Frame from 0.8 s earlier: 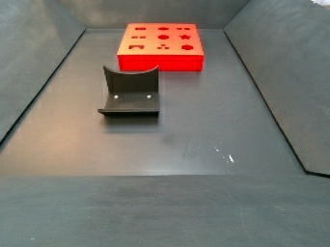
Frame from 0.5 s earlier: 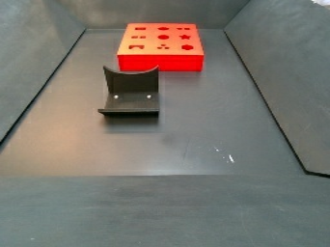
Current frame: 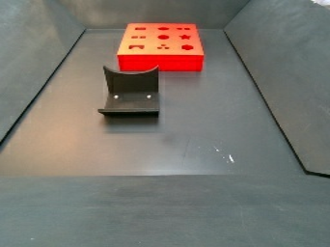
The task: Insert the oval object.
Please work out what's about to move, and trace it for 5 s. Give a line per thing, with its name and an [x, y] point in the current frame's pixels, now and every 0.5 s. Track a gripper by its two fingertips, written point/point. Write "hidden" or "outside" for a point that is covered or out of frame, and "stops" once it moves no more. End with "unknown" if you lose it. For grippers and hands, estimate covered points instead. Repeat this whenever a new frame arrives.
yellow oval peg: hidden [170, 2] [170, 3] [167, 7] [165, 7] [163, 7] [160, 8] [162, 11] [164, 12] [165, 15] [167, 19]
robot gripper: outside outside outside [170, 2]/[163, 0] outside outside outside [164, 6]/[161, 3] [166, 7]/[163, 5] [166, 11]/[164, 9] [168, 16]/[166, 14]

